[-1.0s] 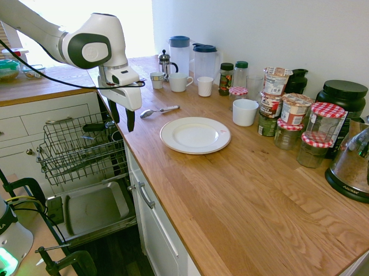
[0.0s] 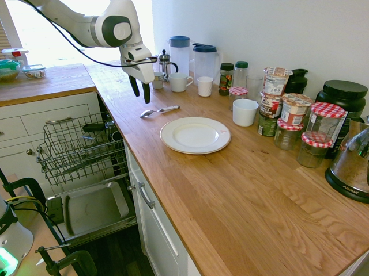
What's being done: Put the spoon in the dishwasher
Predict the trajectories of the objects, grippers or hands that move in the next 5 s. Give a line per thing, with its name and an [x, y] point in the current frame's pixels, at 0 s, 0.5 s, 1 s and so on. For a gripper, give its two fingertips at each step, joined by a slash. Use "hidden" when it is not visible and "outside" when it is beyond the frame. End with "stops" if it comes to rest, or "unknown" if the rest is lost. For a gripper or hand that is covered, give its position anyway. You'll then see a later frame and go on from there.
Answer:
metal spoon with white handle: [160, 112] [160, 112] [160, 112] [160, 112] [160, 112] [153, 110] [140, 106] [126, 103] [109, 114] [93, 126] [81, 138]
gripper: [193, 102]/[180, 92] [200, 106]/[188, 96] [204, 112]/[193, 102] [203, 116]/[192, 105] [203, 116]/[195, 108] [200, 114]/[196, 110] [193, 110]/[192, 110] [162, 98]/[162, 98] [130, 100]/[129, 100] [104, 121]/[104, 120] [100, 133]/[100, 132]

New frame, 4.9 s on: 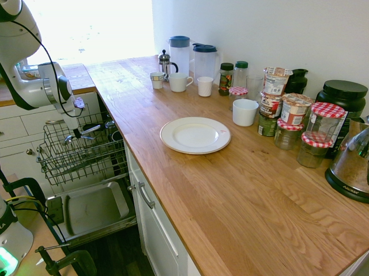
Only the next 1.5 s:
metal spoon with white handle: [81, 134] [83, 148] [85, 155] [85, 156]
gripper: [100, 128]/[99, 127] [98, 142]/[98, 142] [102, 149]/[102, 148] [103, 149]/[102, 149]

